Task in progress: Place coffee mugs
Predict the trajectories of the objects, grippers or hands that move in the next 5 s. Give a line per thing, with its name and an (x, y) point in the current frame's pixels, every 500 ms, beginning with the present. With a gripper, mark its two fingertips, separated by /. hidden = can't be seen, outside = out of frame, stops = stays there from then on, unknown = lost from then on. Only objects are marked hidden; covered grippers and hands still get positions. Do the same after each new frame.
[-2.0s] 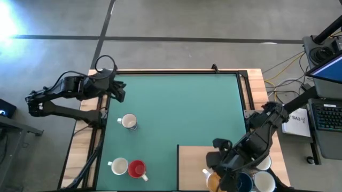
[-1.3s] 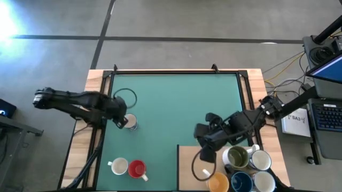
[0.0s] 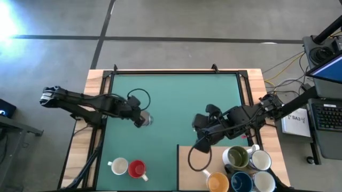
white mug with blue pattern: (144, 118) (166, 108) (171, 108) (172, 109) (172, 110) (175, 115) (177, 119) (178, 122) (177, 123) stops
robot's left gripper: (139, 113)/(139, 113) (159, 102)/(159, 102) (168, 100)/(168, 100) (173, 103)/(173, 103) (174, 103)/(175, 104) (177, 108)/(178, 108) (177, 115)/(177, 115) (174, 118)/(174, 118) (174, 118)/(175, 119) (171, 115)/(172, 119) (152, 110)/(153, 114)
robot's right gripper: (196, 131)/(197, 128) (183, 115)/(185, 111) (175, 112)/(178, 107) (177, 107)/(181, 103) (181, 105)/(182, 104) (182, 108)/(183, 106) (189, 112)/(192, 108) (190, 114)/(192, 112) (190, 115)/(192, 112) (189, 118)/(191, 115) (184, 120)/(186, 118)

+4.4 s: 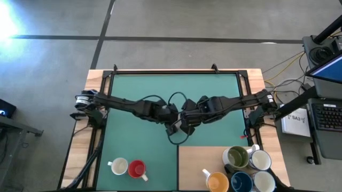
white mug with blue pattern: (175, 123) (175, 123) (175, 123) (175, 123) (176, 126) (180, 129) (187, 134) (199, 147) (206, 154) (212, 155) (215, 155)
robot's left gripper: (173, 116)/(174, 120) (157, 110)/(158, 114) (143, 107)/(144, 111) (137, 100)/(138, 104) (131, 97)/(133, 101) (129, 97)/(131, 101) (129, 97)/(131, 100) (134, 98)/(136, 101) (136, 98)/(139, 101) stops
robot's right gripper: (189, 116)/(191, 114) (185, 120)/(187, 117) (177, 117)/(179, 116) (176, 118)/(179, 116) (177, 121)/(177, 121) (185, 120)/(185, 119) (191, 126)/(191, 126) (202, 140)/(202, 139) (210, 149)/(210, 148) (218, 147)/(219, 146) (219, 148)/(219, 147)

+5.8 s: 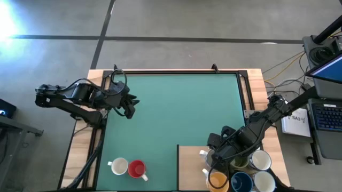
mug with red interior: (137, 169) (137, 169) (137, 169) (137, 169) (138, 169) (138, 169) (139, 169) (148, 154) (160, 123) (159, 116) (157, 109)
robot's left gripper: (137, 98)/(139, 101) (137, 101)/(140, 104) (135, 134)/(137, 138) (134, 154)/(135, 158) (134, 157)/(136, 161) (134, 158)/(135, 161) (137, 161)/(137, 161) (143, 146)/(143, 147) (156, 117)/(156, 118) (156, 101)/(156, 101) (152, 100)/(152, 100)
robot's right gripper: (216, 151)/(216, 150) (217, 150)/(219, 146) (212, 143)/(213, 139) (210, 141)/(211, 137) (211, 141)/(211, 138) (211, 141)/(211, 138) (211, 141)/(211, 138) (210, 140)/(211, 137) (203, 128)/(205, 125) (184, 116)/(186, 113) (169, 115)/(170, 112)

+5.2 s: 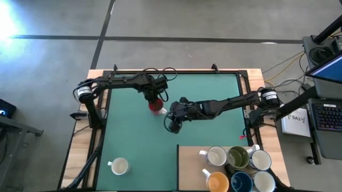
robot's left gripper: (154, 100)/(154, 101) (154, 100)/(154, 101) (154, 99)/(155, 100) (154, 102)/(154, 103) (156, 101)/(157, 102) (156, 100)/(157, 103) (152, 94)/(153, 97) (141, 90)/(143, 93) (132, 87)/(134, 90) (127, 86)/(129, 90) (125, 86)/(127, 89)
robot's right gripper: (167, 116)/(168, 113) (167, 115)/(169, 113) (167, 114)/(169, 112) (167, 114)/(168, 112) (167, 114)/(168, 112) (163, 116)/(164, 114) (161, 117)/(162, 115) (160, 115)/(162, 113) (163, 105)/(165, 104) (163, 103)/(165, 103) (158, 107)/(160, 106)

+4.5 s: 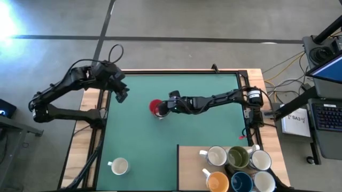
mug with red interior: (157, 108) (157, 112) (161, 114) (172, 120) (183, 132) (188, 140) (193, 149) (194, 153) (193, 154) (194, 156) (194, 158)
robot's left gripper: (127, 86)/(129, 90) (125, 86)/(127, 89) (121, 85)/(123, 88) (118, 93)/(121, 95) (120, 92)/(122, 93) (123, 89)/(125, 91) (125, 90)/(128, 91) (128, 92)/(131, 94) stops
robot's right gripper: (163, 103)/(165, 103) (158, 107)/(160, 106) (161, 107)/(161, 107) (171, 112)/(171, 111) (181, 123)/(181, 123) (188, 140)/(188, 140) (189, 141)/(188, 141) (187, 145)/(187, 145) (185, 147)/(185, 147) (184, 149)/(183, 148) (185, 152)/(184, 152)

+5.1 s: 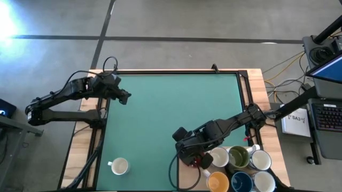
robot's left gripper: (128, 93)/(131, 95) (128, 93)/(131, 95) (128, 94)/(131, 95) (128, 94)/(131, 96) (128, 94)/(131, 96) (128, 94)/(130, 96) (130, 100)/(132, 102) (132, 135)/(134, 137) (113, 161)/(116, 164) (111, 164)/(114, 166) (116, 162)/(119, 164)
robot's right gripper: (186, 153)/(185, 152) (186, 153)/(186, 152) (186, 153)/(185, 152) (186, 154)/(184, 152) (188, 154)/(185, 151) (191, 151)/(189, 148) (191, 145)/(190, 142) (189, 137)/(189, 134) (192, 144)/(191, 141) (195, 144)/(195, 140) (199, 150)/(198, 145)

